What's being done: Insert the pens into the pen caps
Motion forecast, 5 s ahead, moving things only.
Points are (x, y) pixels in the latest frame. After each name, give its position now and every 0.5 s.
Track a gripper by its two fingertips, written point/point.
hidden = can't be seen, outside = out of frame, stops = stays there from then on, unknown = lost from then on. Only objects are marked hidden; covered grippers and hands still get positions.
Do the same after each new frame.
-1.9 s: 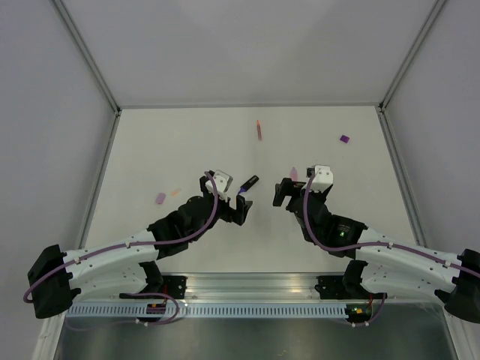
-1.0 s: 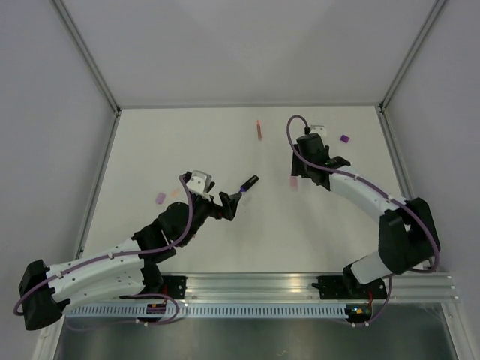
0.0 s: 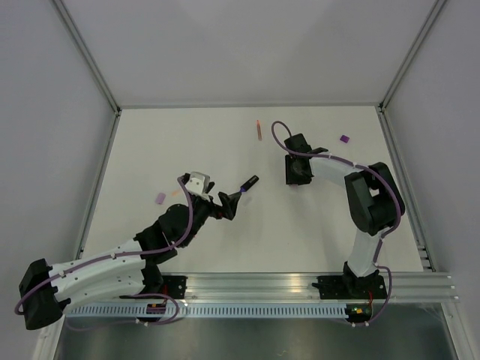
pink highlighter pen: (294, 178) (290, 178) (267, 183) (244, 193) (239, 196) (242, 195) (244, 199) (245, 204) (249, 203) (265, 180) (276, 180)
robot's left gripper: (215, 182)/(239, 191) (215, 182)/(237, 187) (223, 189)/(241, 191) (227, 187)/(242, 190) (234, 192)/(241, 194) (243, 194)/(245, 195) (252, 199)/(252, 201) (250, 205)/(250, 207) (249, 203)/(248, 211) (217, 158)/(233, 161) (163, 154)/(185, 146)
robot's right gripper: (291, 184)/(299, 183) (291, 186)/(295, 186) (263, 194)/(267, 193) (241, 207)/(245, 205) (239, 206)/(243, 204) (238, 206)/(242, 204) (241, 213)/(249, 204) (238, 221)/(241, 216) (243, 219)/(244, 217) (257, 191)/(259, 190) (268, 192)/(270, 191)

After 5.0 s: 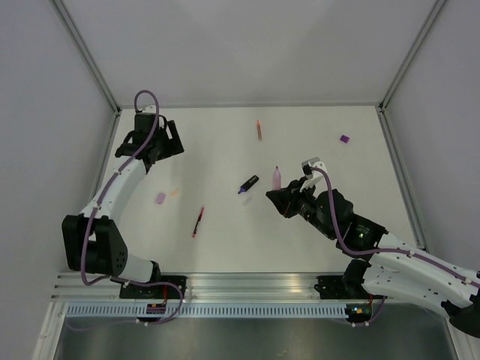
pink highlighter pen: (277, 180) (277, 180) (278, 180) (279, 180) (280, 179) (279, 181) (271, 186) (257, 193) stops
light purple pen cap: (161, 198) (161, 198) (161, 198) (161, 198) (161, 198) (161, 193) (172, 183) (244, 172) (258, 170) (252, 168) (253, 175)
robot's left gripper: (159, 154)/(180, 147) (148, 177)/(166, 178) (155, 192)/(172, 193) (156, 197)/(171, 198) (155, 201)/(167, 202) (158, 202)/(163, 202) (164, 171)/(169, 170) (246, 173)/(250, 174) (261, 171)/(265, 172) (252, 168)/(256, 169) (252, 176)/(257, 178)
robot's right gripper: (268, 192)/(270, 191) (269, 192)/(271, 191) (270, 191)/(272, 191) (270, 192)/(273, 191) (272, 191)/(274, 190) (273, 190)/(275, 190) (260, 201)/(262, 199) (251, 206)/(253, 205) stops

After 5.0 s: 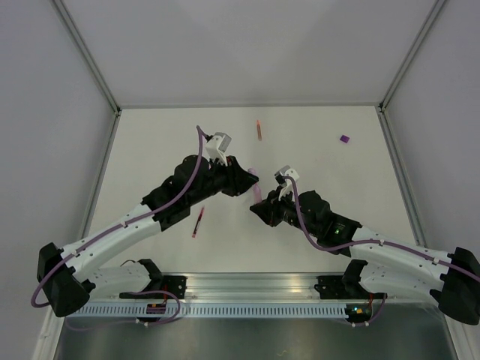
pink highlighter pen: (257, 193) (258, 195) (258, 196) (257, 195) (251, 205) (249, 211) (249, 213) (249, 213) (248, 220) (242, 217) (237, 214)
light purple pen cap: (253, 175) (256, 181) (256, 184) (254, 184) (248, 193) (246, 198) (245, 200) (245, 200) (244, 208) (234, 206) (229, 202)
robot's left gripper: (252, 176)/(257, 178) (256, 184)/(260, 185) (255, 194)/(261, 197) (245, 194)/(259, 204) (228, 184)/(242, 205) (242, 182)/(253, 202) (247, 181)/(256, 201) (253, 195)/(255, 201) (255, 208)/(255, 212) (246, 206)/(245, 210) (244, 200)/(243, 204)
robot's right gripper: (251, 206)/(253, 205) (252, 208)/(254, 206) (254, 210)/(256, 209) (250, 211)/(251, 209) (245, 221)/(246, 219) (243, 229)/(244, 226) (243, 230)/(243, 228) (243, 230)/(243, 228) (245, 236)/(245, 233) (242, 229)/(243, 226) (234, 224)/(234, 221)

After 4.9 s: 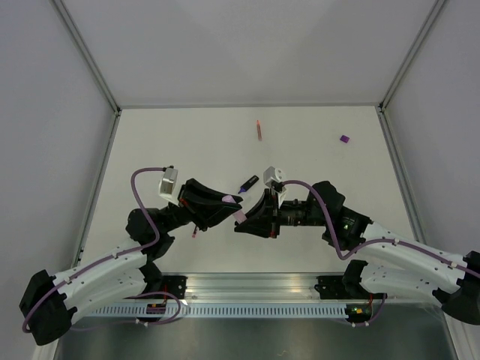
pink highlighter pen: (238, 214) (236, 213) (237, 206) (239, 201) (236, 197) (261, 189) hidden (276, 200) stops
light purple pen cap: (229, 202) (227, 201) (230, 195) (234, 189) (230, 185) (258, 179) hidden (274, 189) stops
robot's left gripper: (244, 200)/(243, 205) (242, 199)/(241, 203) (236, 205)/(237, 220) (228, 198)/(233, 217) (215, 170)/(228, 188) (209, 177)/(231, 186) (206, 182)/(229, 188) stops
robot's right gripper: (235, 225)/(235, 222) (232, 222)/(233, 219) (233, 214)/(233, 211) (233, 213)/(234, 210) (231, 208)/(232, 205) (261, 203)/(263, 202) (279, 208)/(282, 208) (278, 205)/(282, 205) (272, 205)/(280, 205) (273, 174)/(279, 175) (308, 129)/(322, 133)

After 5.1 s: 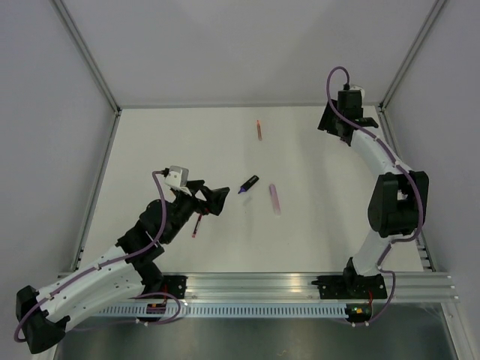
thin orange pen: (259, 130) (259, 130) (259, 130) (259, 130) hidden hidden hidden hidden (264, 164) (257, 166) (255, 171)
robot's left gripper: (205, 181)/(228, 187) (207, 182)/(229, 189) (204, 182)/(227, 189) (204, 182)/(227, 189) (207, 184)/(229, 191) (205, 182)/(226, 190) (209, 184)/(231, 192) (234, 180)/(251, 183) (242, 168)/(257, 170) (248, 169)/(261, 170) (263, 172)/(263, 172)
robot's right gripper: (322, 126)/(337, 130) (302, 143)/(316, 144) (264, 130)/(275, 128) (261, 133)/(272, 132) (254, 135)/(263, 133) (256, 136)/(259, 135) (266, 144)/(266, 144) (285, 149)/(286, 149) (267, 178)/(268, 178) (260, 182)/(260, 182) (256, 187)/(257, 187)

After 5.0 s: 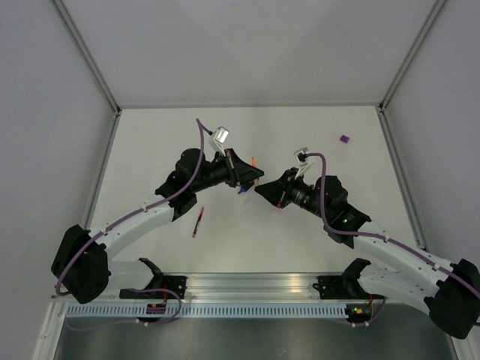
thin orange pen: (255, 172) (256, 175) hidden (272, 172) (277, 174) (278, 175) (279, 174) (279, 174) (278, 174) (267, 182) (255, 191)
pale orange pen cap: hidden hidden hidden (175, 192) (175, 192) (175, 192) (175, 192) (175, 192) (177, 190) (197, 167) (218, 142)
robot's left gripper: (263, 172)/(263, 172) (264, 178)/(264, 178) (249, 169)/(264, 172) (195, 162)/(212, 145) (180, 157)/(200, 149) (175, 172)/(189, 179) (174, 183)/(185, 190) (172, 189)/(181, 195) (176, 194)/(178, 195) (199, 156)/(199, 156) (247, 169)/(247, 169)
robot's right gripper: (256, 188)/(257, 187) (253, 189)/(254, 189) (252, 191)/(253, 191) (272, 184)/(273, 184) (272, 186)/(273, 186) (274, 187)/(275, 186) (274, 186)/(275, 186) (274, 186)/(275, 186) (274, 187)/(275, 186) (264, 193)/(265, 192) (248, 205)/(249, 204)

